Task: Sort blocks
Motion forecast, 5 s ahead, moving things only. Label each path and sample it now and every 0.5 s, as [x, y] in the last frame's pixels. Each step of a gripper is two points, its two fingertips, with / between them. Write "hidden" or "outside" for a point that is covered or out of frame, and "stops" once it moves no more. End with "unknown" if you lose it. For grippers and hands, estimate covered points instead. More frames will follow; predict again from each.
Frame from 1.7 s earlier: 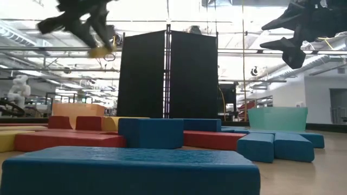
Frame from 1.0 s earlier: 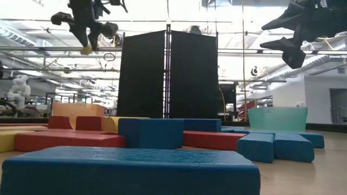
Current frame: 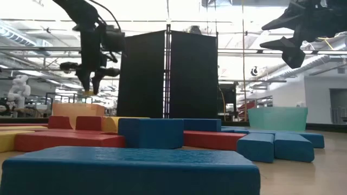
robot's left gripper: [90, 94]/[94, 94] [85, 111]/[90, 111] [82, 111]/[88, 112] [83, 107]/[91, 109] [94, 87]/[104, 88] [119, 43]/[127, 36] [159, 41]/[164, 32] [183, 64]/[184, 58] [180, 93]/[179, 88] [178, 122]/[175, 122] [178, 126]/[175, 125]

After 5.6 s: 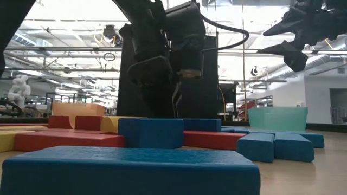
flat yellow block: hidden hidden [187, 82] [147, 61] [117, 68] [100, 84] hidden hidden hidden hidden hidden
robot's left gripper: [175, 136]/[173, 137] [173, 133]/[173, 132] [178, 81]/[180, 81] [143, 61]/[145, 61] [113, 64]/[116, 65] [95, 86]/[99, 86] [93, 104]/[98, 104] [93, 106]/[98, 106] [90, 107]/[101, 106] [110, 73]/[119, 70] [126, 44]/[131, 34]

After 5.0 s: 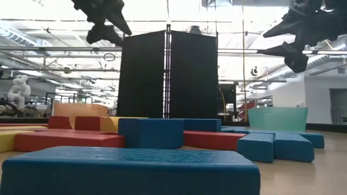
thick yellow block: [118, 126] [118, 126] [118, 126] [118, 126] [118, 126] [118, 126] [118, 126] [118, 126] [119, 126] [123, 118] [135, 81]
thick blue block: [151, 134] [151, 134] [151, 134] [151, 134] [151, 134] [151, 134] [151, 134] [151, 134] [157, 134] [165, 134] [165, 134]
long red block: [213, 140] [213, 140] [213, 140] [213, 140] [213, 140] [213, 140] [213, 140] [213, 140] [223, 141] [236, 143] [236, 143]
long blue block: [256, 147] [256, 147] [256, 147] [256, 147] [256, 147] [256, 147] [256, 147] [256, 147] [275, 149] [301, 152] [301, 152]
long blue block: [293, 147] [293, 147] [293, 147] [293, 147] [293, 147] [293, 147] [293, 147] [293, 147] [310, 148] [333, 150] [333, 150]
robot's left gripper: [126, 44]/[131, 34] [132, 51]/[135, 36] [123, 90]/[122, 88] [130, 90]/[127, 83] [129, 98]/[126, 90] [126, 110]/[126, 103] [119, 118]/[123, 110] [122, 118]/[128, 111] [122, 140]/[130, 137] [126, 131]/[131, 129] [141, 85]/[146, 81]
robot's right gripper: [263, 38]/[262, 53] [263, 38]/[262, 53] [263, 38]/[262, 53] [263, 39]/[263, 54] [264, 42]/[264, 57] [265, 43]/[265, 58] [265, 45]/[265, 59] [265, 45]/[265, 59] [266, 47]/[266, 62] stops

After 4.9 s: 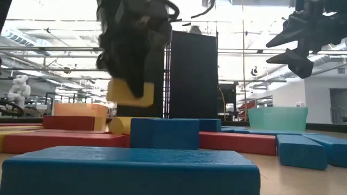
thick yellow block: [131, 93] [151, 34] [125, 35] [112, 48] [106, 69] [101, 89] hidden hidden hidden hidden hidden
robot's left gripper: [134, 98]/[140, 95] [152, 39]/[158, 35] [123, 38]/[128, 38] [111, 51]/[116, 51] [104, 73]/[110, 74] [100, 94]/[106, 94] [95, 102]/[102, 102] [94, 110]/[100, 110] [87, 112]/[100, 111] [93, 87]/[105, 86] [107, 69]/[114, 64]

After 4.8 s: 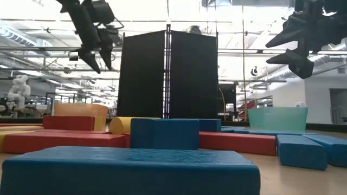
small yellow cylinder: [94, 125] [94, 125] [94, 125] [94, 125] [94, 125] [94, 125] [94, 125] hidden hidden [115, 101] [107, 69]
robot's left gripper: [101, 73]/[111, 69] [113, 62]/[114, 54] [115, 66]/[103, 62] [113, 88]/[98, 87] [106, 101]/[89, 101] [107, 110]/[90, 112] [96, 120]/[77, 122] [101, 122]/[84, 126] [88, 128]/[78, 129] [116, 103]/[115, 103] [105, 72]/[109, 72]

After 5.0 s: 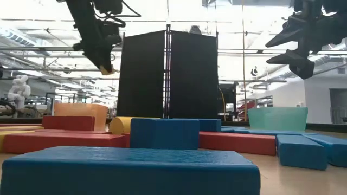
small yellow cylinder: [107, 69] [94, 76] [82, 87] hidden hidden hidden hidden hidden hidden hidden hidden
robot's left gripper: [105, 72]/[109, 72] [85, 78]/[91, 79] [79, 91]/[86, 91] [75, 96]/[85, 97] [103, 96]/[113, 92] [133, 74]/[135, 63] [152, 64]/[158, 49] [161, 60]/[173, 46] [128, 89]/[147, 77] [124, 108]/[142, 99] [137, 107]/[157, 95]
robot's right gripper: [266, 48]/[266, 62] [266, 48]/[266, 62] [266, 48]/[266, 62] [266, 48]/[266, 62] [266, 48]/[266, 62] [266, 48]/[266, 62] [266, 48]/[266, 62] [265, 47]/[267, 62] [272, 48]/[271, 63] [278, 52]/[277, 68] [279, 51]/[278, 68]

